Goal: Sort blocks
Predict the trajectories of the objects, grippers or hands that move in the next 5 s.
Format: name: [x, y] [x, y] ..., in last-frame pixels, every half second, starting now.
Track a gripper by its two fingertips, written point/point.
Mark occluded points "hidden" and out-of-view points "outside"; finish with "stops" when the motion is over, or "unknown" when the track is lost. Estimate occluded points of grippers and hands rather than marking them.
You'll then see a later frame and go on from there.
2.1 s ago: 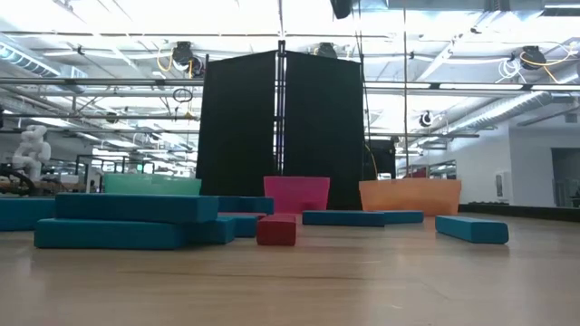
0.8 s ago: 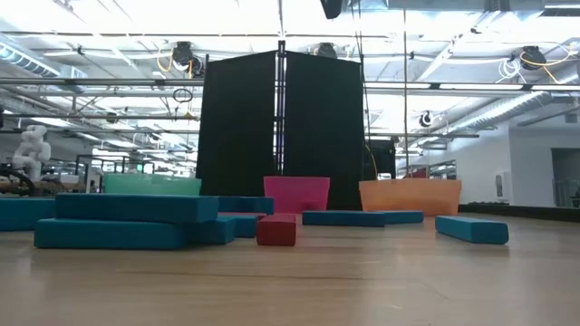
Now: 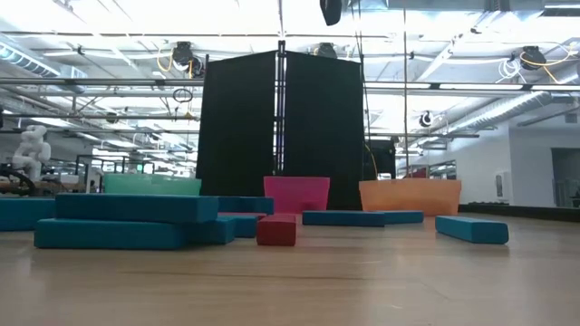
red block: hidden [314, 5] [295, 132] [294, 168] [297, 186] [302, 199] [304, 206] stops
robot's left gripper: outside outside [202, 5]/[207, 3] [200, 10]/[206, 7] [200, 10]/[206, 7] [206, 7]/[208, 0] [152, 88]/[151, 71] [105, 152]/[103, 143] [109, 189]/[105, 184] [111, 212]/[104, 211] [98, 237]/[92, 239]
robot's right gripper: outside [301, 8]/[302, 11] [299, 136]/[301, 137] [304, 175]/[307, 176] [291, 161]/[301, 164] [336, 37]/[336, 51] outside outside stops

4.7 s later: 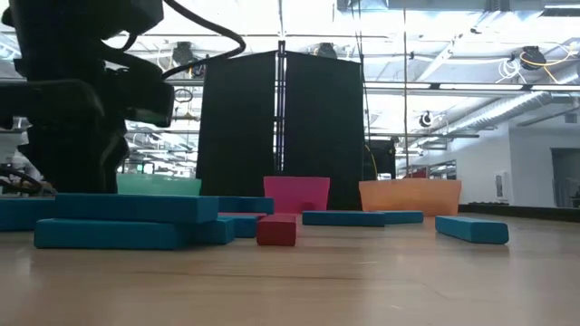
robot's left gripper: [104, 229]/[94, 232] [98, 236]/[92, 238] [201, 130]/[205, 124] outside outside outside outside outside outside outside [224, 11]/outside
robot's right gripper: outside outside outside outside outside outside outside outside outside outside [286, 11]/[289, 15]

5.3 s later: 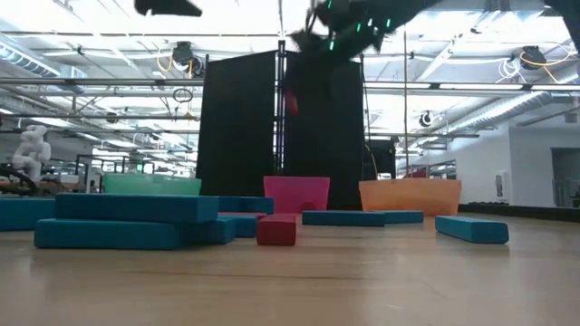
red block: [291, 99] [293, 164] [292, 180] [292, 196] [292, 203] stops
robot's left gripper: [202, 15]/outside [179, 66]/[191, 48] [177, 68]/[191, 50] [188, 59]/[193, 33] [199, 119]/[189, 101] [242, 119]/[234, 101] [218, 172]/[214, 176] [220, 187]/[213, 193] [231, 186]/[226, 190] [230, 216]/[223, 223] [219, 244]/[211, 250]
robot's right gripper: [277, 86]/[281, 91] [275, 157]/[280, 161] [292, 173]/[298, 177] [265, 98]/[276, 123] outside outside outside outside stops

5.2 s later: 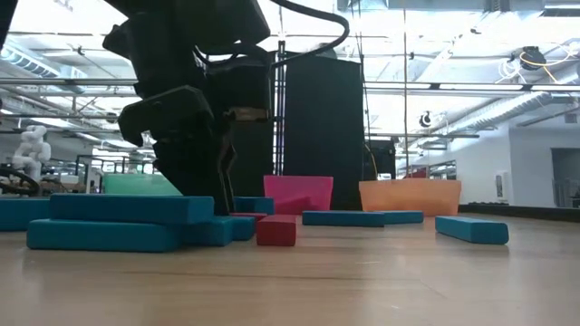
red block: [234, 222] [255, 96] hidden hidden hidden hidden hidden hidden hidden [303, 23] [301, 74]
robot's left gripper: [218, 244]/[213, 248] [259, 120]/[263, 118] outside outside outside outside outside outside outside outside outside
robot's right gripper: outside outside outside outside outside outside outside outside outside outside [284, 74]/[286, 80]

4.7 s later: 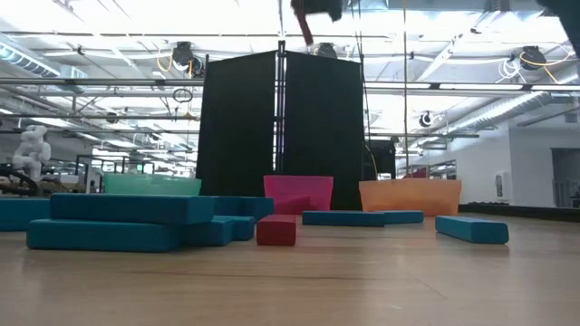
red block: [303, 23] [300, 109] [296, 170] [294, 186] [295, 190] [296, 195] stops
red block: [276, 230] [276, 230] [276, 230] [276, 230] [276, 230] [276, 230] [276, 230] [279, 225] [272, 221] [270, 196] [287, 137]
blue block: [216, 228] [216, 228] [216, 228] [216, 228] [216, 228] [216, 228] [216, 228] [208, 228] [199, 226] [194, 225] [194, 225]
robot's left gripper: outside [181, 17]/outside [175, 41]/[184, 24] [175, 40]/[184, 23] [176, 40]/[184, 21] [185, 55]/[189, 37] [164, 64]/[165, 48] [158, 70]/[158, 55] [153, 70]/[153, 55] [150, 69]/[150, 54] [153, 58]/[156, 41]
robot's right gripper: [292, 3]/[294, 10] [283, 114]/[286, 119] [278, 155]/[281, 161] [275, 152]/[284, 166] outside outside [283, 122]/[251, 134] [289, 215]/[245, 219] [287, 254]/[266, 253] [281, 198]/[276, 198] [279, 43]/[279, 44]

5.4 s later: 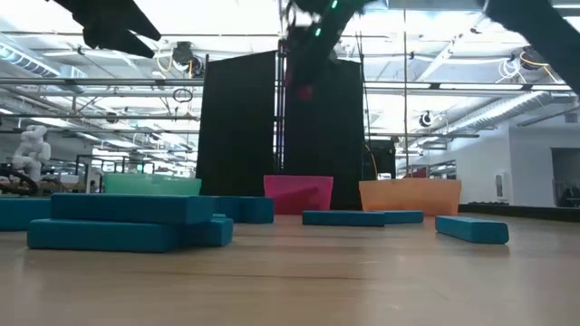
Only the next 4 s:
red block: [300, 90] [291, 158] [298, 193] stops
robot's left gripper: [154, 56]/[161, 39] [152, 58]/[160, 42] [151, 59]/[158, 45] [157, 71]/[159, 56] [201, 111]/[189, 110] [217, 177]/[193, 184] [223, 180]/[206, 183] [228, 98]/[220, 87] [221, 103]/[216, 93]
robot's right gripper: [293, 85]/[295, 86] [285, 158]/[287, 159] [284, 162]/[290, 164] [289, 81]/[291, 91] outside outside outside/[362, 4] [413, 136]/[405, 142] [385, 187]/[376, 189]

